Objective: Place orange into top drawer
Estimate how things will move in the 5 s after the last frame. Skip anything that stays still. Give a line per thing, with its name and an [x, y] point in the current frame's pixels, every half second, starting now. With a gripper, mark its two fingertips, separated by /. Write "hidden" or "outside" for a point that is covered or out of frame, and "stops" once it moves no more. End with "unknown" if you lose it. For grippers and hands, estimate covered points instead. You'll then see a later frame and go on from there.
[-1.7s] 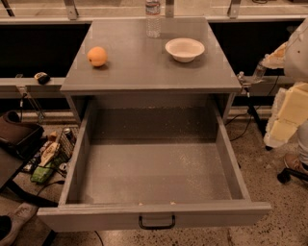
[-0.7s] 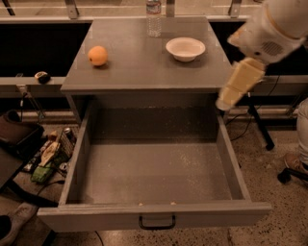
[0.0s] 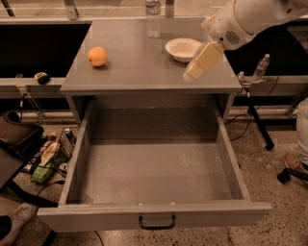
robot gripper with yellow fingers: [187, 78]/[203, 25] [179, 75]/[193, 23] [158, 72]/[170, 25] [134, 71]/[146, 30] [123, 75]/[137, 37] [112, 72]/[129, 34] [103, 66]/[122, 32] [96, 61]/[119, 30] [93, 62]/[115, 32] [90, 66]/[111, 36] [86, 62]/[100, 41]

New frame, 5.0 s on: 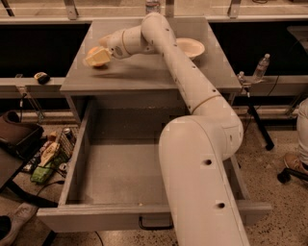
orange: [97, 57] [97, 57] [97, 53] [99, 47] [100, 41] [120, 20] [142, 57] [158, 108] [164, 148] [165, 157] [165, 157]
robot gripper with yellow fingers: [86, 62]/[100, 41] [88, 63]/[97, 47] [89, 60]/[97, 45] [90, 56]/[98, 39] [91, 51]/[99, 33] [110, 33]/[117, 12] [131, 70]/[138, 49] [147, 120]/[155, 102] [154, 159]/[162, 141] [156, 167]/[163, 150] [155, 167]/[163, 149]

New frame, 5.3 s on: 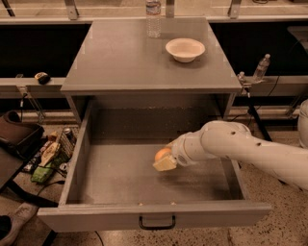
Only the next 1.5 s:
orange: [165, 157] [171, 165] [186, 174] [193, 178]
robot gripper with yellow fingers: [155, 167]/[163, 149] [153, 173]/[170, 142] [152, 178]/[176, 137] [153, 178]/[177, 137]

